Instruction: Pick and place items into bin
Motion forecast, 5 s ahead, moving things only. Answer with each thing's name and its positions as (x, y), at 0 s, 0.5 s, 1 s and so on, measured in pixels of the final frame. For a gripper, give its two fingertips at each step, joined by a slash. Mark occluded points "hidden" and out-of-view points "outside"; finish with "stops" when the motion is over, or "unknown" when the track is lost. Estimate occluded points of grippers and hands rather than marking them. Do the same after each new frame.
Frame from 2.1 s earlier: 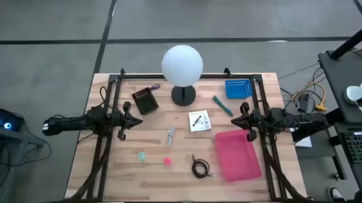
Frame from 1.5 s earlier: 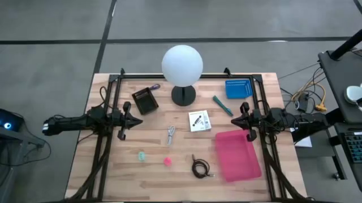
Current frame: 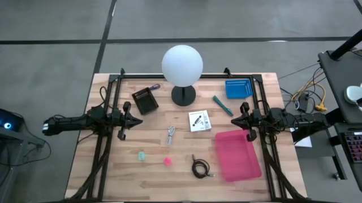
robot's left gripper: (142, 122)/(142, 122) (142, 122)/(142, 122) (142, 122)/(142, 122) (139, 115)/(139, 115) (131, 103)/(131, 104) (129, 97)/(126, 101) (125, 94)/(122, 98) (127, 95)/(124, 99) stops
robot's right gripper: (230, 122)/(230, 122) (230, 122)/(230, 122) (230, 121)/(230, 121) (235, 116)/(235, 116) (238, 99)/(238, 99) (229, 103)/(231, 99) (227, 98)/(231, 94) (226, 101)/(232, 95) (221, 99)/(228, 94) (222, 103)/(229, 98) (222, 104)/(228, 98)

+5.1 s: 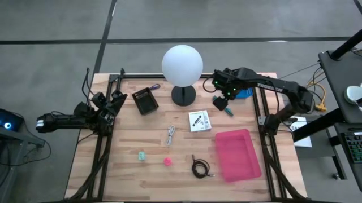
robot's right gripper: (221, 104)/(228, 98) (223, 107)/(228, 100) (222, 110)/(227, 104) (220, 112)/(225, 106) (218, 108)/(224, 103) (218, 109)/(223, 104) (218, 111)/(224, 106) (219, 111)/(224, 105) (219, 110)/(223, 106) (220, 109)/(222, 107) (221, 109)/(221, 108)

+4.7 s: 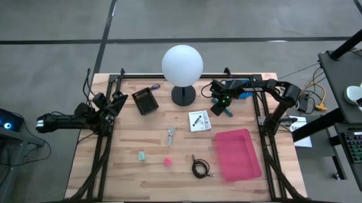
teal utility knife: (222, 108) (224, 109) (226, 107) (226, 105) (227, 105) (228, 113) (231, 128) (234, 134) (236, 136) (234, 137) (233, 138)
robot's right gripper: (221, 108)/(221, 108) (221, 109)/(222, 109) (223, 108)/(224, 108) (223, 106)/(224, 105) (225, 106)/(226, 105) (225, 116)/(226, 115) (229, 130)/(228, 130) (233, 136)/(233, 136) (234, 138)/(234, 138) stops

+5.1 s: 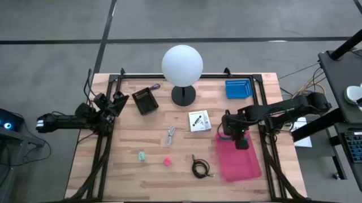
robot's right gripper: (233, 140)/(233, 140) (234, 142)/(234, 141) (232, 143)/(232, 141) (233, 144)/(233, 141) (229, 144)/(228, 141) (203, 138)/(202, 135) (187, 120)/(187, 118) (188, 127)/(187, 123) (190, 132)/(188, 124) (192, 139)/(190, 133) (198, 151)/(199, 146)

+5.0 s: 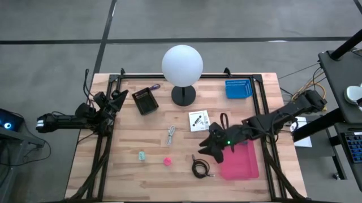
coiled black cable: (201, 167) (201, 167) (201, 167) (201, 167) (201, 167) (201, 167) (201, 168) (201, 168) (201, 168) (206, 161) (213, 154)
robot's right gripper: (198, 151)/(199, 146) (201, 170)/(201, 164) (198, 172)/(200, 166) (197, 172)/(199, 165) (199, 168)/(202, 161) (200, 167)/(202, 162) (202, 166)/(202, 166) (200, 168)/(201, 168) (200, 167)/(200, 167) (206, 157)/(206, 157) (212, 147)/(212, 147)

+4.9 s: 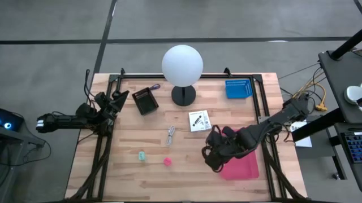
coiled black cable: (212, 155) (221, 149) (231, 147) (234, 145) (233, 145) (231, 147) (230, 148) (230, 148) (230, 149) stops
robot's right gripper: (211, 148)/(211, 148) (222, 143)/(222, 143) (231, 141)/(231, 141) (234, 139)/(234, 139) (234, 139)/(234, 139) (232, 142)/(232, 142) (230, 143)/(230, 143) (231, 143)/(231, 143) (229, 144)/(230, 143) (228, 145)/(230, 143) (218, 140)/(219, 139)

